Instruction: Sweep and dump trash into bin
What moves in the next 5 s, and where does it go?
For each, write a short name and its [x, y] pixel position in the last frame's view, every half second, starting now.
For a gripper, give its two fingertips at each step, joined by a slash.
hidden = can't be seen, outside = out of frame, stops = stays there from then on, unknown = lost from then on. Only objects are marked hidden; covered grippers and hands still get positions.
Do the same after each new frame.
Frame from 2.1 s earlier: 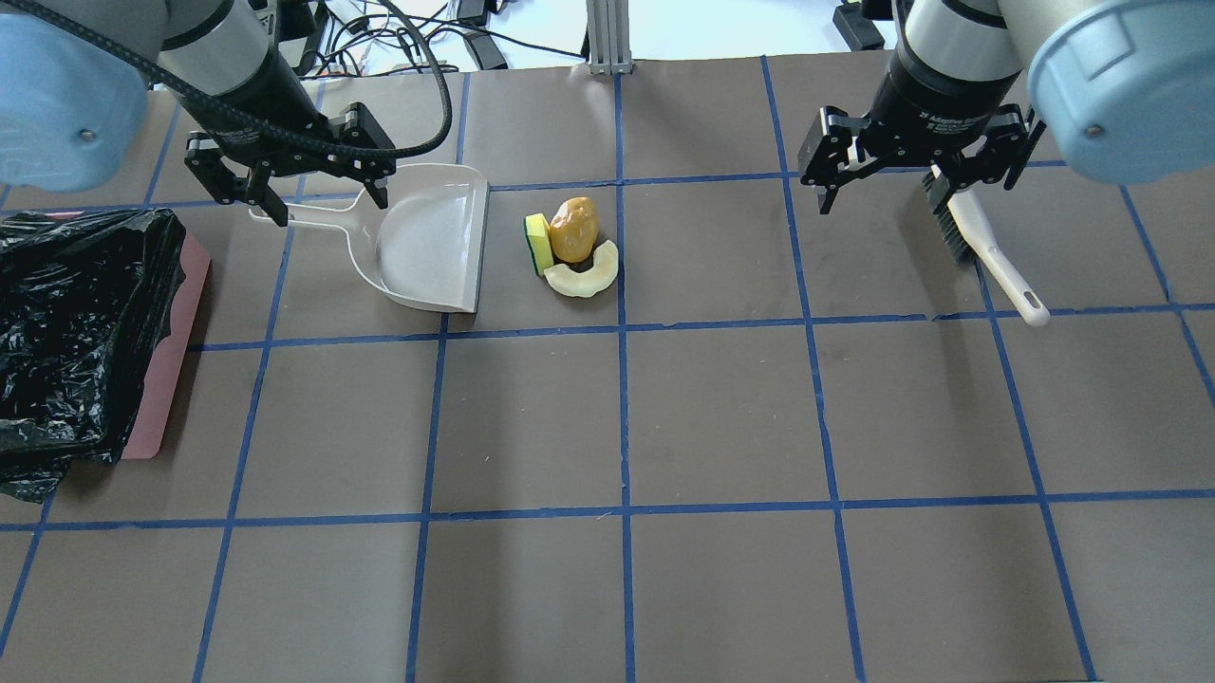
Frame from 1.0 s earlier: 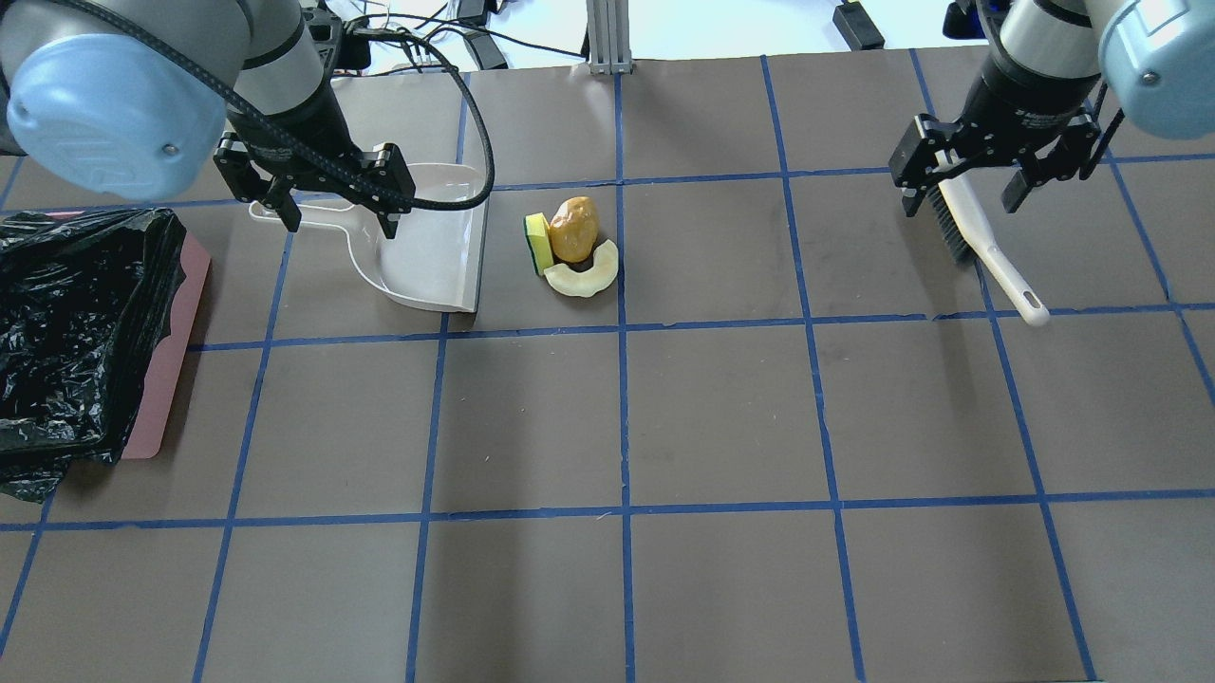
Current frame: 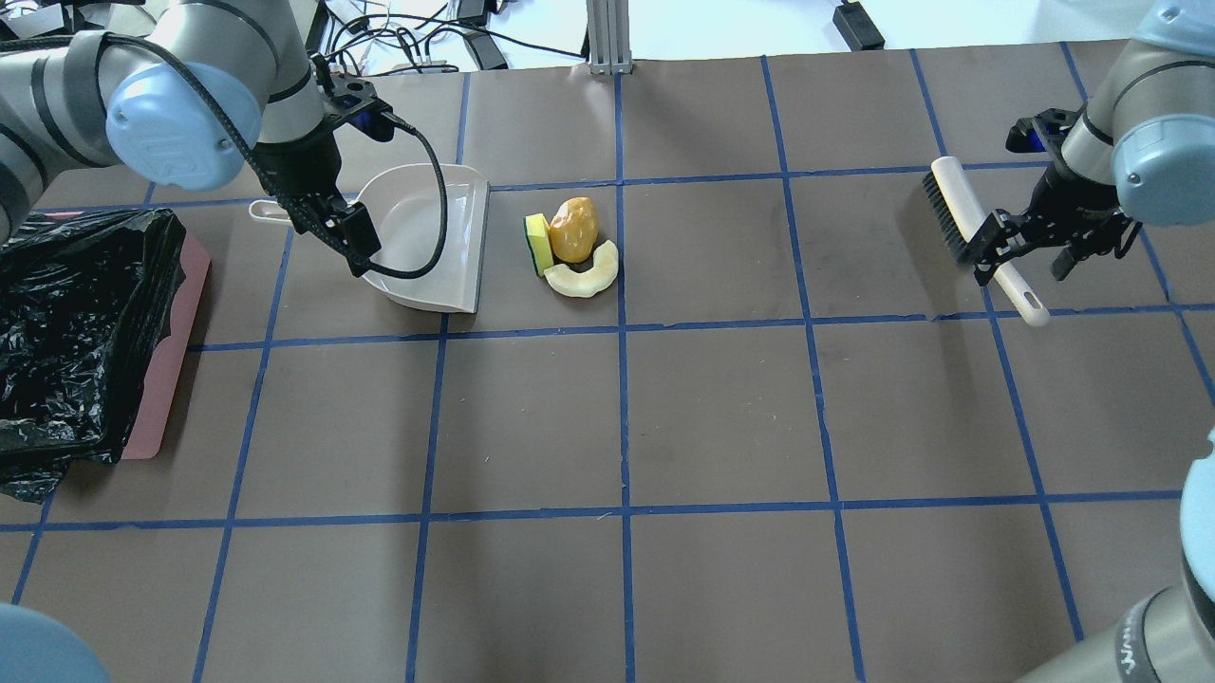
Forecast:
white hand brush with black bristles: [980, 235] [980, 235] [980, 235] [980, 235] [980, 235] [936, 232] [882, 229] [827, 225] [723, 248] [649, 278] [609, 305]
robot's left gripper: [311, 233]/[362, 272] [304, 209]/[326, 261] [306, 175]/[315, 233] [302, 167]/[300, 226] [275, 178]/[269, 234] [279, 201]/[271, 254] [290, 186]/[283, 239] [296, 197]/[288, 248] [302, 209]/[294, 255] [314, 211]/[308, 252] [316, 217]/[312, 247]
robot's right gripper: [982, 282]/[1053, 278] [984, 304]/[1049, 298] [992, 306]/[1039, 300] [993, 311]/[1038, 303] [996, 312]/[1033, 305] [1009, 308]/[1028, 305] [1003, 291]/[1024, 287] [880, 291]/[902, 287] [727, 320]/[749, 319] [624, 372]/[646, 372] [605, 385]/[627, 384]

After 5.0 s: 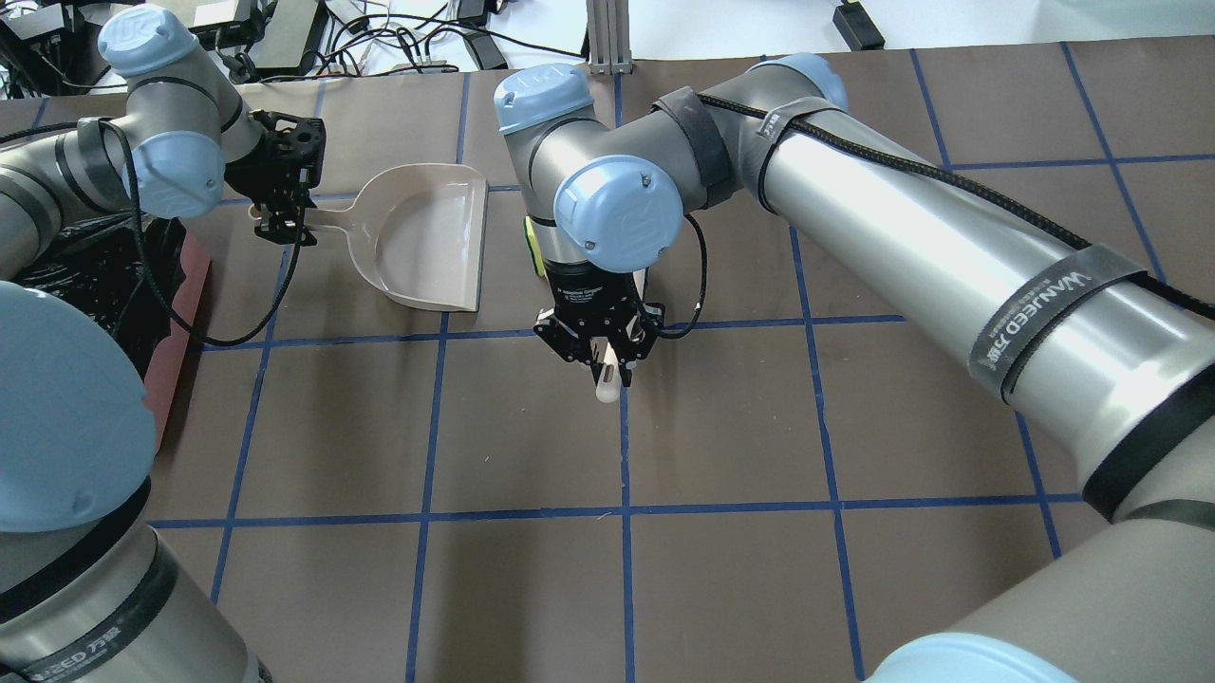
white hand brush with black bristles: [606, 307] [593, 298] [588, 298] [578, 298] [564, 290] [549, 281] [536, 276] [519, 276] [503, 277] [488, 275] [476, 270]
yellow-green sponge: [537, 243] [537, 243] hidden hidden hidden [497, 249] [489, 237] [476, 228] [462, 220] [450, 213] [444, 211]
robot's right gripper: [604, 384]/[626, 384] [593, 368]/[614, 370] [588, 371]/[609, 373] [575, 372]/[596, 374] [558, 361]/[578, 364] [542, 348]/[561, 353] [527, 342]/[547, 347] [516, 346]/[535, 351] [495, 344]/[514, 348] [475, 344]/[495, 349] [463, 333]/[482, 338]

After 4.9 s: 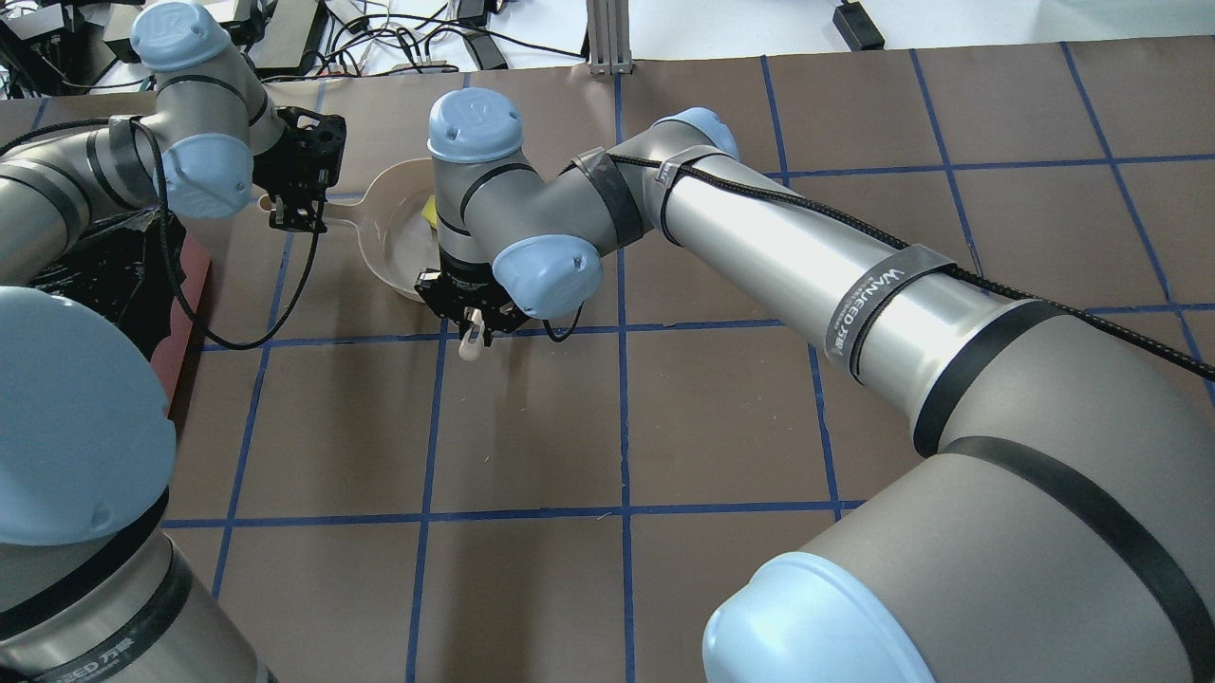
white hand brush with black bristles: [480, 271] [460, 272] [442, 279] [430, 279] [453, 270] [513, 248] [561, 224] [583, 206] [575, 213] [548, 235] [527, 249]
yellow-green sponge: [444, 211] hidden hidden hidden [402, 205] stops
robot's right gripper: [467, 336]/[486, 341] [447, 334]/[467, 339] [428, 345]/[447, 349] [414, 344]/[434, 348] [441, 336]/[461, 339] [513, 313]/[533, 314] [553, 292]/[572, 294] [574, 270]/[593, 273] [567, 279]/[585, 281] [540, 307]/[559, 309] [522, 322]/[541, 324]

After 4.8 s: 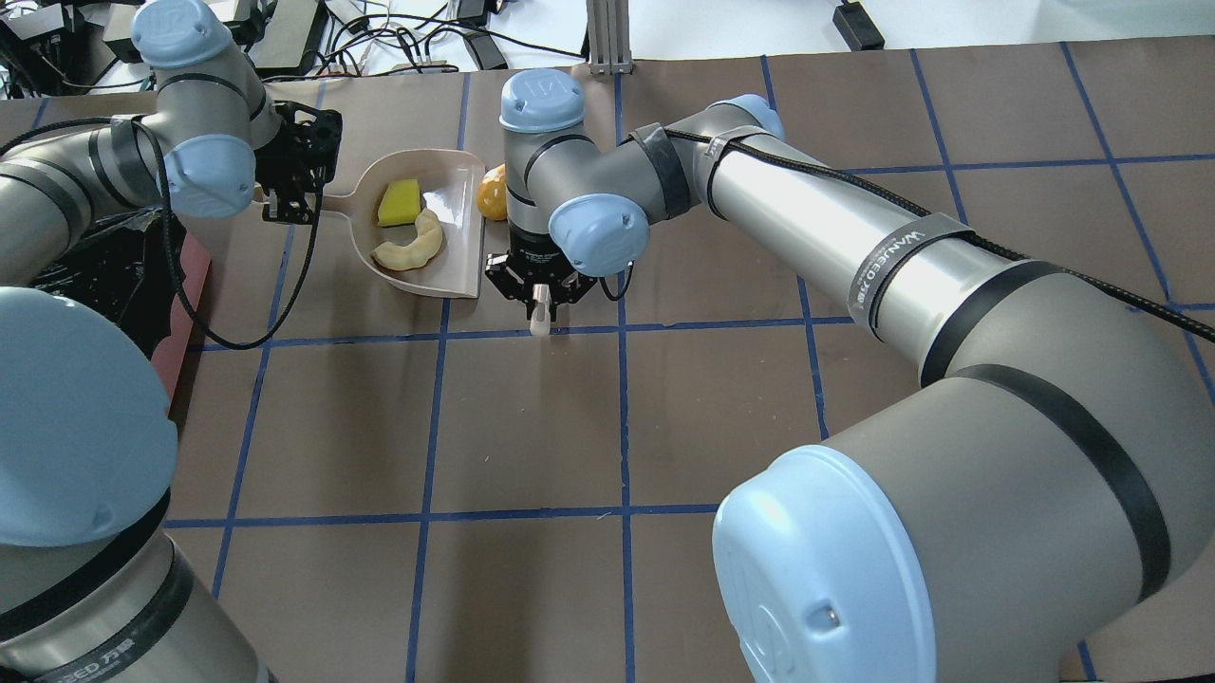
beige dustpan: [399, 220] [403, 220] [407, 220] [409, 220] [411, 220] [412, 220] [417, 215] [417, 204] [380, 192] [316, 184] [238, 199]
white hand brush with black bristles: [539, 245] [514, 253] [486, 259] [451, 261] [435, 261] [451, 258] [550, 218] [677, 190] [807, 195] [897, 212] [953, 223]
yellow-green sponge: [399, 201] [403, 202] [407, 203] [408, 203] [409, 203] [412, 203] [417, 196] [415, 187] [379, 176] [317, 171] [285, 169]
orange-brown potato: [503, 192] hidden hidden hidden hidden hidden [471, 174] [471, 163] [436, 152] [374, 143] [342, 139]
pale curved bread piece: [412, 245] [416, 246] [419, 246] [418, 245] [420, 244] [425, 243] [430, 240] [429, 231] [395, 221] [335, 215] [304, 212]
robot's left gripper: [317, 204]/[314, 224] [324, 204]/[321, 223] [325, 204]/[322, 224] [327, 204]/[323, 224] [327, 204]/[324, 223] [332, 203]/[329, 223] [337, 203]/[334, 223] [333, 192]/[331, 213] [304, 185]/[302, 206] [237, 185]/[236, 206] [111, 181]/[110, 204]
robot's right gripper: [533, 316]/[551, 317] [508, 328]/[527, 330] [479, 331]/[498, 333] [445, 333]/[465, 336] [414, 324]/[435, 327] [446, 326]/[467, 328] [535, 285]/[556, 288] [659, 260]/[678, 262] [797, 263]/[817, 266] [906, 288]/[928, 291] [986, 310]/[1007, 310]

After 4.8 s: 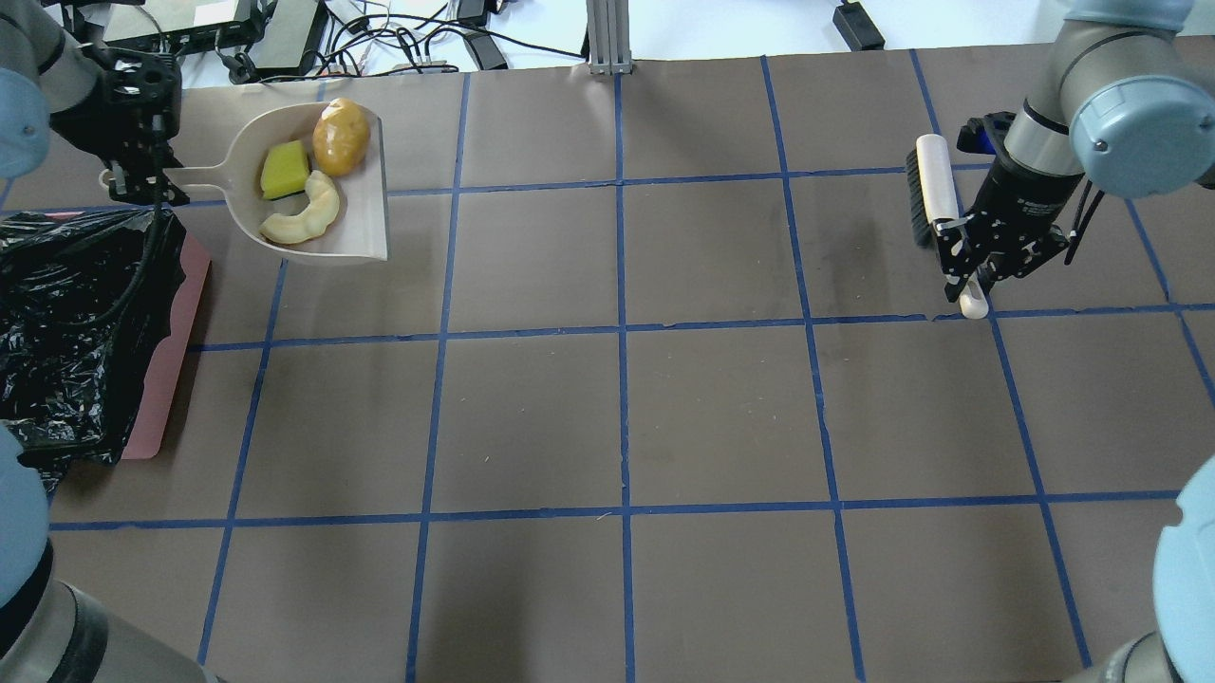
beige dustpan: [283, 180] [191, 219] [99, 258] [7, 297] hidden hidden hidden hidden hidden hidden [24, 186]
white hand brush with black bristles: [944, 220] [963, 226] [982, 232] [1001, 239] [1001, 243] [998, 253] stops
yellow-green sponge: [285, 169] hidden hidden hidden hidden hidden hidden [95, 305] stops
orange-brown potato: [342, 139] hidden hidden hidden hidden [55, 321] [106, 334] hidden hidden hidden hidden
pale curved bread piece: [304, 212] hidden hidden hidden hidden hidden hidden [63, 379] stops
robot's left gripper: [184, 182]/[184, 204] [41, 185]/[41, 209] outside outside outside outside outside outside outside outside outside
robot's right gripper: [950, 299]/[972, 300] [1008, 309]/[1028, 308] [1020, 318]/[1040, 316] [1024, 317]/[1045, 315] [1022, 320]/[1043, 319] [1017, 321]/[1047, 319] [1014, 297]/[1091, 291] [1064, 251]/[1158, 243] [1100, 219]/[1212, 216] [977, 140]/[1086, 148] [845, 149]/[950, 162]

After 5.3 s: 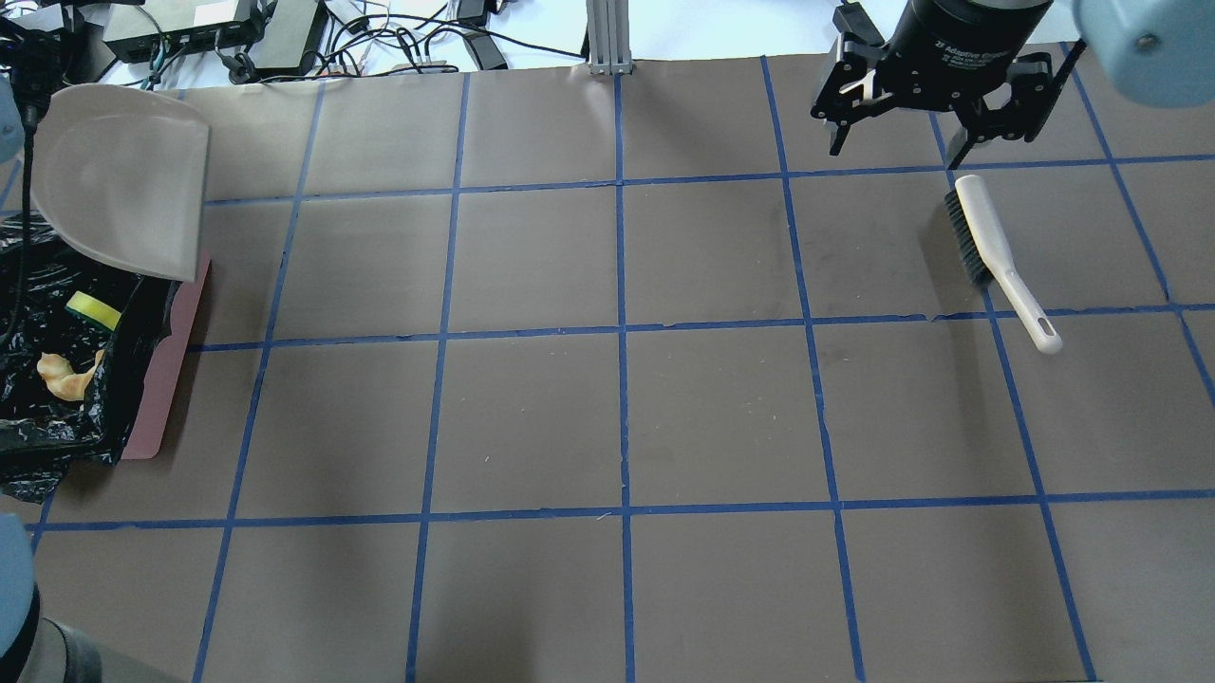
beige dustpan: [99, 175] [265, 157] [394, 162] [460, 184] [483, 208] [459, 212] [422, 214] [421, 230] [415, 238] stops
robot's left gripper: outside [154, 143]/[156, 168] [308, 162]/[310, 185] [389, 185]/[391, 206] [404, 201]/[404, 221] [375, 192]/[373, 212] [329, 190]/[326, 210] [336, 209]/[332, 230] [332, 210]/[328, 234] [327, 187]/[320, 229] [289, 130]/[290, 179]

